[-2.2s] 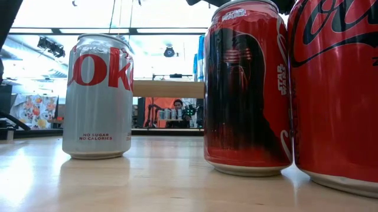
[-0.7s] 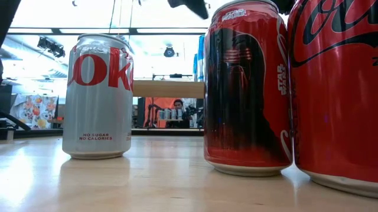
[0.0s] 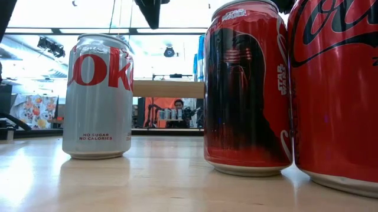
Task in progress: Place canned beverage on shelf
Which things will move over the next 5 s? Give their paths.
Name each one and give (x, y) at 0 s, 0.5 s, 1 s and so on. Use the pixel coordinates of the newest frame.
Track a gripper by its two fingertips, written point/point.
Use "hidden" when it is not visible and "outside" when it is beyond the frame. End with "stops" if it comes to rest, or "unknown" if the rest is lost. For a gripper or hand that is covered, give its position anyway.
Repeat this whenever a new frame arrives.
silver Diet Coke can: (98, 97) (98, 97) (98, 97) (98, 97) (97, 97) (97, 97) (103, 91) (131, 61) (153, 42) (161, 45) (165, 57)
robot's left gripper: (154, 30)/(149, 9) (148, 30)/(137, 3) (132, 29)/outside (133, 57)/(116, 36) (118, 82)/(93, 70) (116, 93)/(88, 86) (115, 91)/(85, 84) (144, 54)/(126, 40) (156, 46)/(150, 35) (163, 42)/(160, 34) (168, 57)/(167, 53)
robot's right gripper: outside outside outside outside outside outside outside outside outside outside/(242, 5) outside/(242, 7)

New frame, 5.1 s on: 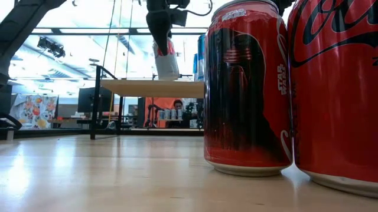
silver Diet Coke can: (166, 59) (166, 62) (166, 64) (166, 66) (167, 68) (167, 68) (172, 68) (174, 69) stops
robot's left gripper: (167, 58)/(166, 55) (168, 60)/(168, 59) (166, 60)/(165, 58) (168, 67)/(167, 65) (169, 67)/(168, 65) (170, 67)/(169, 66) (175, 66)/(175, 65) (177, 64)/(178, 64) (177, 64)/(178, 64) (177, 62)/(176, 63) (177, 58)/(175, 61)

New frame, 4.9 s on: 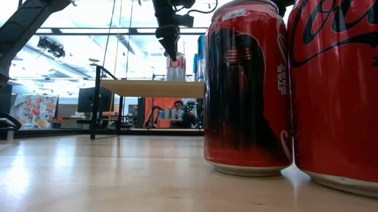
robot's left gripper: (177, 58)/(175, 61) (178, 57)/(177, 61) (178, 57)/(177, 61) (179, 56)/(179, 61) (179, 58)/(179, 60) (179, 58)/(180, 60) (179, 46)/(178, 50) (172, 32)/(173, 21) (181, 20)/outside (223, 5)/outside (255, 3)/outside
robot's right gripper: outside/(243, 6) outside/(243, 6) outside/(243, 5) outside/(243, 5) outside/(243, 5) outside/(243, 4) outside/(242, 4) outside outside outside outside/(254, 2)

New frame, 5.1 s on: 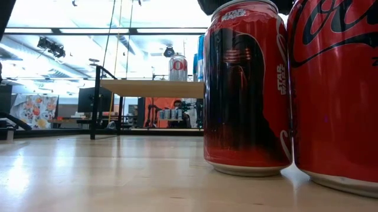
red and black Star Wars Coke can: (248, 88) (248, 88) (247, 88) (246, 88) (219, 69) (186, 45) (164, 31) (157, 39) (154, 53) (154, 60) (154, 68)
robot's left gripper: (256, 11)/outside (265, 38)/outside (256, 72)/(242, 38) (252, 73)/(246, 50) (210, 71)/(194, 55) (181, 46)/(169, 35) (168, 23)/(164, 14) (161, 34)/(162, 27) (152, 53)/(154, 47) (152, 57)/(154, 52) (156, 70)/(158, 65)

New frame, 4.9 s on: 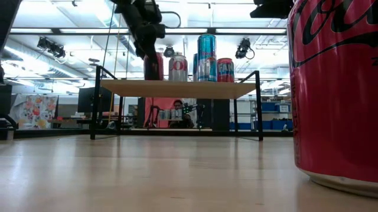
robot's left gripper: (155, 69)/(157, 64) (156, 71)/(158, 66) (157, 71)/(160, 67) (159, 67)/(163, 63) (164, 49)/(168, 45) (172, 37)/(172, 27) (175, 21)/(175, 3) (189, 10)/outside (222, 11)/outside outside (323, 4)/outside
robot's right gripper: outside/(252, 9) outside/(252, 9) outside/(252, 9) outside/(251, 8) outside/(251, 8) outside/(252, 9) outside/(252, 9) outside/(257, 17) outside/(257, 11) outside/(258, 13) outside/(257, 15)

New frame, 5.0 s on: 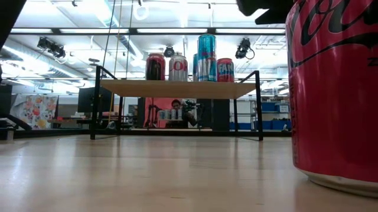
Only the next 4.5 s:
red Coca-Cola Zero can: (347, 85) (347, 85) (347, 85) (348, 85) (298, 84) (227, 54) (186, 24) (167, 9) (153, 13) (144, 23)
robot's left gripper: (319, 5)/outside (333, 21)/outside (345, 58)/outside (350, 62)/outside (315, 63)/(338, 20) (233, 47)/(223, 26) (197, 17)/(190, 6) (178, 4)/outside (159, 6)/outside (146, 24)/(147, 19)

